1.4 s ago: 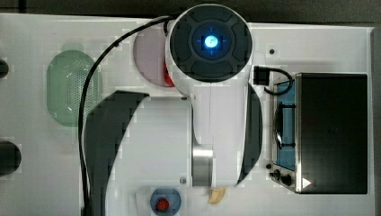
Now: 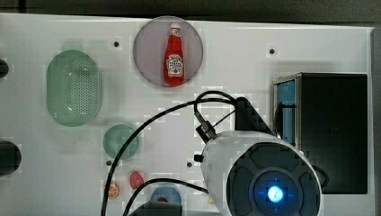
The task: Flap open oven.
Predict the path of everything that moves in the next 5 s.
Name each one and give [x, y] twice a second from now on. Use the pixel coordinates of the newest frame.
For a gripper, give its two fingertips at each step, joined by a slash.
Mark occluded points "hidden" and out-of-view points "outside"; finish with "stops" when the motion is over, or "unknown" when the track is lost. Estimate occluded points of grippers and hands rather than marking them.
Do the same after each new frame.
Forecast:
blue oven door with black handle: [285, 123] [285, 123] [285, 123] [285, 123] [285, 123] [285, 123] [285, 123] [279, 123] [264, 123] [254, 123] [252, 123]
gripper: [222, 157]/[214, 145] [247, 155]/[237, 146] [291, 140]/[280, 135] [307, 136]/[296, 134] [301, 134]/[291, 133] [297, 132]/[287, 131] [295, 130]/[284, 130] [278, 126]/[269, 126] [253, 122]/[245, 123] [232, 127]/[226, 128] [227, 128]/[220, 127]

